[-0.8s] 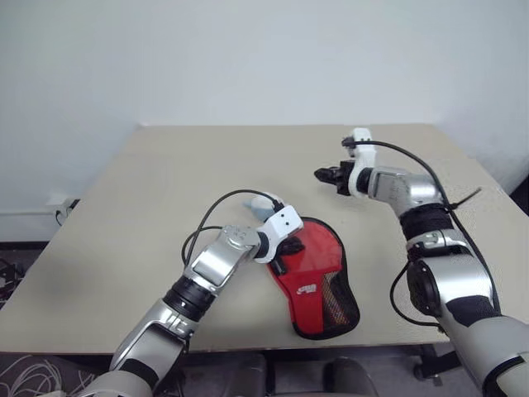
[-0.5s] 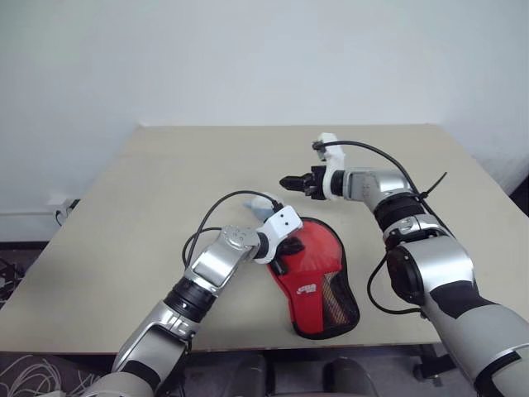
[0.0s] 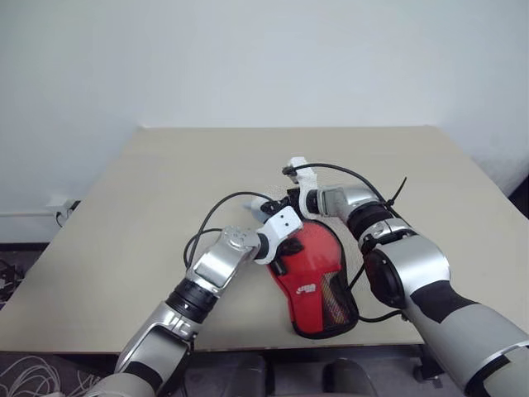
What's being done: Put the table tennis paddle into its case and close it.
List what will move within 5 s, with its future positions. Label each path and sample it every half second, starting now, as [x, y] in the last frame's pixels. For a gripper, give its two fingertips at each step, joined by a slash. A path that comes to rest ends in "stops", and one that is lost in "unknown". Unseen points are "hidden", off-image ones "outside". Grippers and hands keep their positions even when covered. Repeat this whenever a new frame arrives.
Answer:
blue and white plush keychain: [264, 208] [263, 209] [261, 209] [267, 203] [301, 194] [342, 191] [363, 216] [384, 241] [390, 272] [388, 309] [387, 348]
red paddle case: [312, 276] [312, 276] [312, 276] [312, 276] [314, 277] [317, 277] [318, 278] [319, 280] [324, 284] stops
left gripper: [301, 244]/[304, 249] [301, 244]/[304, 249] [300, 244]/[303, 249] [301, 244]/[304, 249] [303, 244]/[306, 249] [307, 245]/[310, 250] [307, 246]/[311, 251] [308, 246]/[312, 251] [313, 250]/[317, 256] stops
right gripper: [260, 206]/[263, 212] [258, 209]/[265, 219] [264, 209]/[267, 215] [271, 199]/[272, 203] [306, 189]/[306, 194] [351, 187]/[351, 191] [374, 214]/[373, 218] [397, 241]/[395, 245] [409, 275]/[405, 283] [412, 311]/[407, 323] [415, 350]/[411, 365]

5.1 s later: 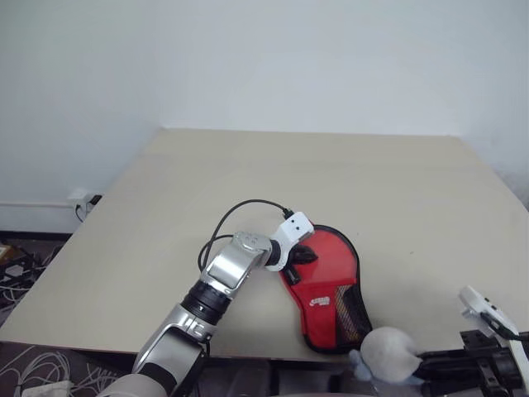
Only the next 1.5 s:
blue and white plush keychain: [388, 356] [377, 309] [381, 305] [385, 302]
left gripper: [315, 253]/[318, 258] [312, 254]/[316, 259] [284, 237]/[293, 249] [256, 219]/[270, 240]
right gripper: [417, 357]/[412, 373] [401, 297]/[397, 312] [393, 260]/[388, 273] [386, 224]/[379, 235]

